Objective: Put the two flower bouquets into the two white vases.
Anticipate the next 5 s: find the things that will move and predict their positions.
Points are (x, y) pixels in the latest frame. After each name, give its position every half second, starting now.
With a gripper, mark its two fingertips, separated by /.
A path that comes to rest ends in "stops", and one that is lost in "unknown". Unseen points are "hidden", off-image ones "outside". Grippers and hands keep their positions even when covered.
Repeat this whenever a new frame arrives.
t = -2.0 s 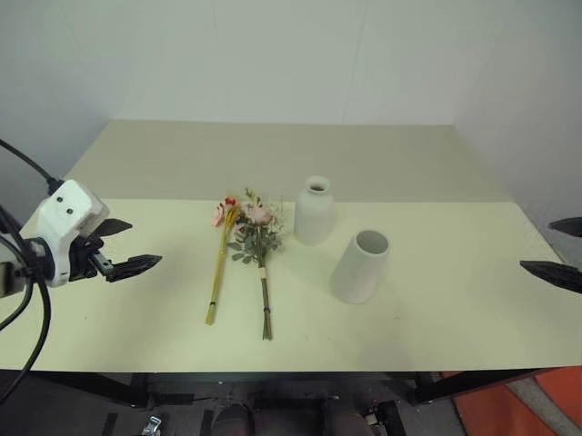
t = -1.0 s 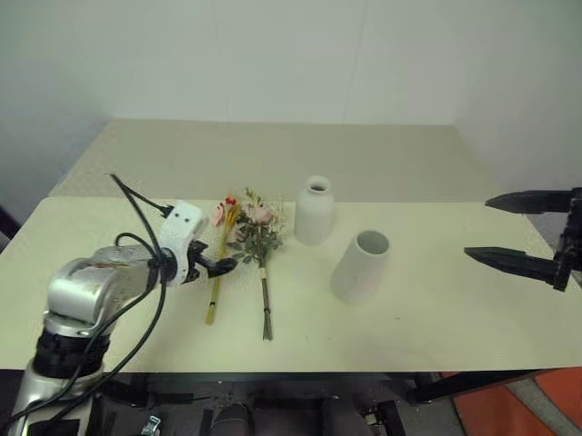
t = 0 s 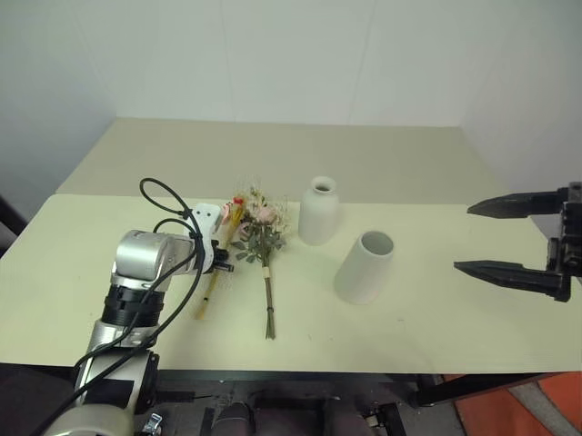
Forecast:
yellow wheat and flower bouquet: (223, 247) (181, 173) (191, 41) (279, 62) (286, 61) (290, 65) (293, 70) (293, 73) (290, 79) (301, 101) (330, 126)
left gripper: (228, 255)/(221, 252) (190, 195)/(185, 193) (207, 52)/(203, 50) (290, 74)/(286, 73) (297, 74)/(294, 72) (304, 85)/(300, 83) (307, 93)/(303, 91) (308, 97)/(303, 96) (306, 100)/(302, 99) (316, 115)/(308, 113) (349, 129)/(324, 122)
right gripper: (453, 264)/(467, 211) (464, 270)/(480, 219) (457, 271)/(480, 223) (449, 281)/(477, 232) (446, 288)/(475, 237) (457, 303)/(488, 250) (468, 315)/(503, 262) (477, 326)/(514, 273) (479, 330)/(520, 278) (486, 336)/(529, 283) (482, 333)/(525, 282)

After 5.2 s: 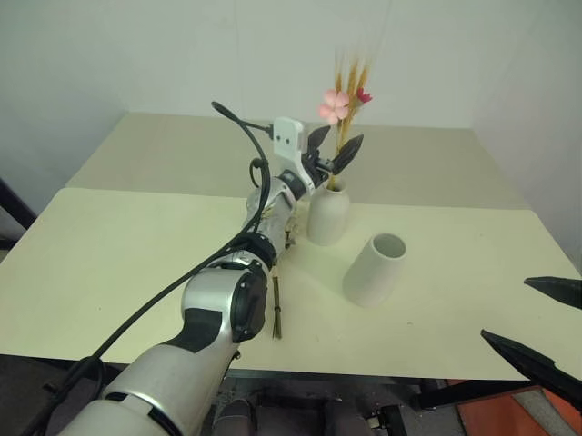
pink rose bouquet with leaves: (274, 248) (274, 248) (275, 248) (282, 247) (291, 246) (215, 108) (311, 83) (374, 97) (393, 96) (404, 105) (394, 145)
left gripper: (363, 134)/(330, 125) (322, 195)/(291, 184) (277, 262)/(250, 249) (288, 261)/(270, 253) (291, 262)/(284, 258) (249, 143)/(244, 140) (341, 121)/(337, 118) (395, 144)/(391, 141) (412, 146)/(408, 143) (420, 156)/(415, 153) (426, 190)/(386, 175)
right gripper: (480, 332)/(524, 282) (486, 306)/(521, 258) (495, 279)/(520, 233) (506, 281)/(535, 238) (516, 287)/(548, 245) (523, 292)/(558, 253) (522, 306)/(562, 269) (521, 313)/(564, 279) (520, 318)/(564, 284) stops

